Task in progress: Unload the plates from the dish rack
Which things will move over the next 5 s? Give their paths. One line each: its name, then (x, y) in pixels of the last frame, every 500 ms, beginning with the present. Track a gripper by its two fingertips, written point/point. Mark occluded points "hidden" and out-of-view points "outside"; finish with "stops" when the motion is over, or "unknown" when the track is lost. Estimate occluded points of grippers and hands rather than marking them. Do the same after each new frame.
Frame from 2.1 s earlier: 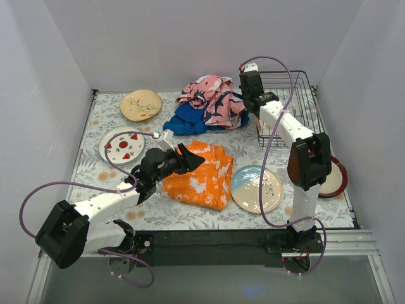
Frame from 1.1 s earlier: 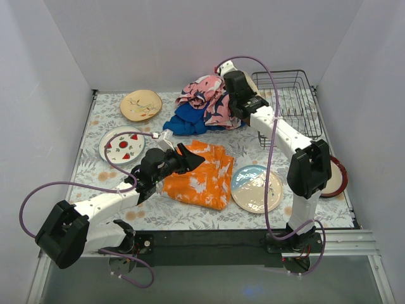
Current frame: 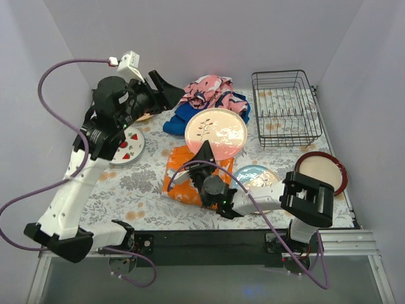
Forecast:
pink and cream plate: (216, 134) (218, 141) (218, 141) (213, 143) (213, 143) (212, 136) (208, 131) (203, 127) (199, 128) (210, 140) (226, 157)
robot's left gripper: (168, 94)/(183, 90) (172, 125)/(181, 120) (183, 138)/(188, 132) (191, 142)/(192, 140) (193, 141)/(193, 139) (194, 130)/(194, 128) (190, 127)/(190, 125) (184, 124)/(184, 121) (182, 125)/(182, 123) (191, 135)/(192, 132) (209, 151)/(210, 149)
robot's right gripper: (206, 141)/(206, 140) (207, 149)/(206, 148) (207, 149)/(207, 147) (200, 152)/(200, 150) (198, 158)/(197, 151) (207, 164)/(208, 157) (213, 163)/(215, 155) (219, 158)/(225, 150) (238, 121)/(250, 113) (238, 64)/(261, 61) (260, 82)/(277, 81)

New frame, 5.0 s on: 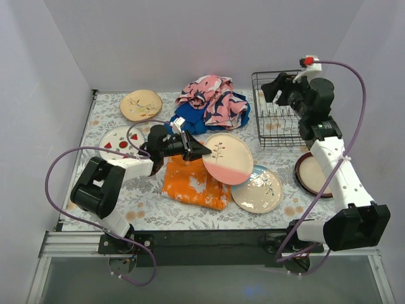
pink and cream plate: (228, 158) (238, 175) (248, 181) (251, 183) (254, 184) stops
robot's left gripper: (210, 153)/(211, 151) (221, 168)/(223, 166) (230, 178)/(231, 176) (231, 181)/(234, 180) (235, 180)/(240, 180) (232, 181)/(239, 180) (226, 176)/(234, 176) (223, 169)/(232, 169) (208, 167)/(217, 168) stops
robot's right gripper: (261, 85)/(277, 85) (258, 108)/(268, 107) (258, 110)/(269, 108) (258, 110)/(269, 108) (259, 110)/(270, 108) (259, 110)/(270, 108) (259, 110)/(270, 108) (264, 110)/(276, 109) (279, 112)/(293, 115) (274, 108)/(288, 107) (273, 112)/(285, 111)

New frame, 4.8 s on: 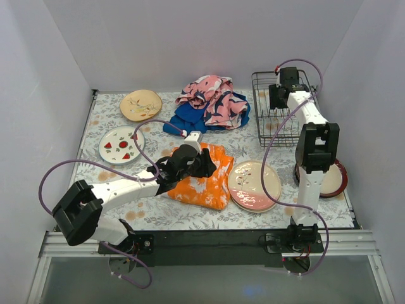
robot's left gripper: (207, 166)/(216, 167) (207, 166)/(216, 167) (207, 166)/(216, 167) (207, 166)/(216, 167) (207, 166)/(215, 167) (207, 166)/(215, 167) (206, 166)/(215, 167) (206, 166)/(215, 167) (203, 162)/(219, 165) (196, 156)/(209, 163) (200, 159)/(213, 166)
robot's right gripper: (274, 108)/(286, 107) (275, 118)/(281, 117) (278, 120)/(281, 120) (280, 118)/(285, 118) (278, 121)/(283, 122) (279, 121)/(284, 122) (279, 121)/(284, 122) (277, 108)/(290, 112) (255, 95)/(277, 97) (246, 154)/(266, 152) (246, 158)/(266, 153)

